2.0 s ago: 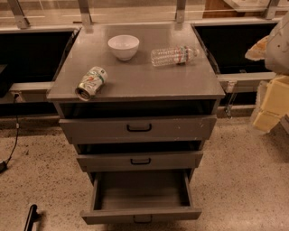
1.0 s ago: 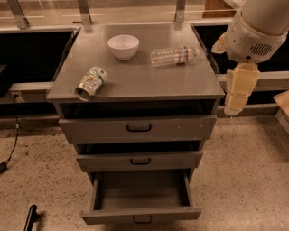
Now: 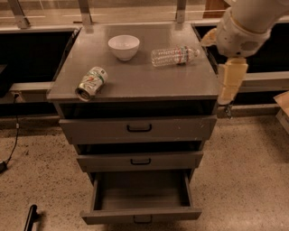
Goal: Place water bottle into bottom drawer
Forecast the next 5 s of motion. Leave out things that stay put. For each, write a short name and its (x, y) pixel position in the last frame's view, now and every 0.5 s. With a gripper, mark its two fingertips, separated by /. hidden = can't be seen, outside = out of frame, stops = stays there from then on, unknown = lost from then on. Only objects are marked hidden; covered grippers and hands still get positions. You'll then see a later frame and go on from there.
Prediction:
clear plastic water bottle: (174, 56) (174, 56) (174, 56) (174, 56) (174, 56) (173, 56) (174, 55) (181, 61) (180, 62) (183, 57) (189, 46)
robot gripper with yellow fingers: (223, 103)/(201, 43) (213, 91)/(192, 38) (203, 79)/(182, 32) (193, 71)/(175, 31) (184, 69)/(171, 37) (175, 68)/(167, 44) (171, 69)/(165, 47) (171, 72)/(165, 52) (169, 71)/(164, 54) (172, 65)/(167, 46) (180, 55)/(174, 33)

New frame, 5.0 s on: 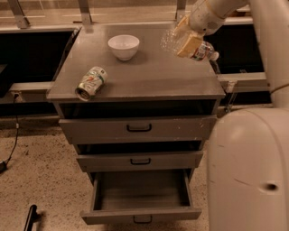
clear plastic water bottle: (189, 46) (211, 27) (221, 21) (218, 29) (204, 55) (193, 77) (188, 86) (176, 109) (168, 126) (161, 144) (158, 154)
robot gripper with yellow fingers: (180, 55)/(174, 33) (196, 36)/(194, 10) (203, 30)/(202, 2) (202, 39)/(200, 8) (190, 66)/(187, 34) (178, 88)/(174, 57) (172, 98)/(169, 69) (161, 118)/(160, 92) (154, 135)/(153, 111) (147, 152)/(147, 130) (145, 163)/(143, 141)

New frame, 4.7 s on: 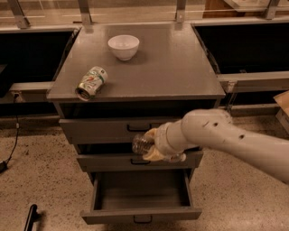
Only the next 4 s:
clear plastic water bottle: (158, 149) (157, 156) (157, 170) (157, 184) (157, 191) (156, 190) (155, 191) (154, 193) (154, 194)
robot gripper with yellow fingers: (145, 158)/(144, 136) (145, 165)/(143, 144) (146, 178)/(144, 158) (147, 191)/(146, 172) (146, 198)/(144, 180) (147, 197)/(144, 180) (147, 198)/(144, 182) (146, 200)/(143, 185) (146, 201)/(143, 186)

